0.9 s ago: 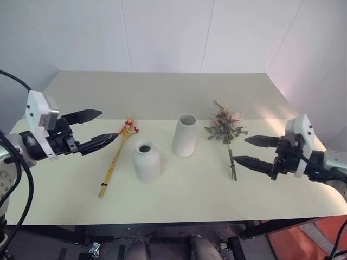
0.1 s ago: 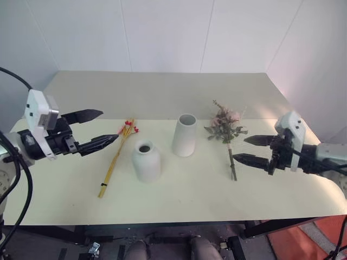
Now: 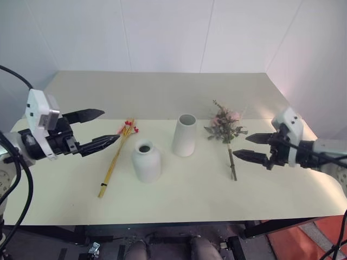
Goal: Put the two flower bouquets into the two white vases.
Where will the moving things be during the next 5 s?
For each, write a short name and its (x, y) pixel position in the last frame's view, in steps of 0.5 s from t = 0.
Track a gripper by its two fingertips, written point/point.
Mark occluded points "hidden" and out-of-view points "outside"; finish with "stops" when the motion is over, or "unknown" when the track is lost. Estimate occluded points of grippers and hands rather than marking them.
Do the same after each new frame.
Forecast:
pink rose bouquet with greenery: (227, 132) (227, 132) (227, 131) (236, 93) (221, 33) (201, 34) (175, 69) (175, 79) stops
yellow wheat bouquet with red flowers: (118, 152) (118, 152) (118, 152) (114, 153) (116, 153) (117, 153) (117, 153) (117, 152) (117, 152) (116, 129) (115, 91)
left gripper: (105, 112)/(120, 135) (114, 105)/(127, 132) (119, 104)/(129, 132) (118, 106)/(128, 134) (110, 108)/(123, 132) (105, 109)/(119, 132) (102, 111)/(117, 134) (97, 125)/(114, 143) (113, 145)/(121, 152) (118, 127)/(124, 130) (117, 89)/(122, 91)
right gripper: (245, 138)/(232, 152) (232, 146)/(225, 153) (227, 146)/(226, 149) (233, 115)/(231, 118) (211, 60)/(208, 61) (190, 67)/(186, 67) (189, 86)/(173, 88) (206, 98)/(190, 107) (221, 116)/(212, 136) (227, 123)/(222, 147) (232, 128)/(229, 153)

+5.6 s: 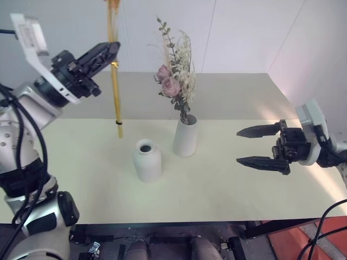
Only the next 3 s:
yellow wheat bouquet with red flowers: (113, 44) (132, 50) (143, 61) (157, 101) (155, 103) stops
left gripper: (117, 43)/(120, 44) (134, 52)/(138, 54) (144, 68)/(148, 71) (150, 82)/(156, 87) (103, 114)/(119, 129) (95, 128)/(109, 150) (96, 128)/(110, 151)

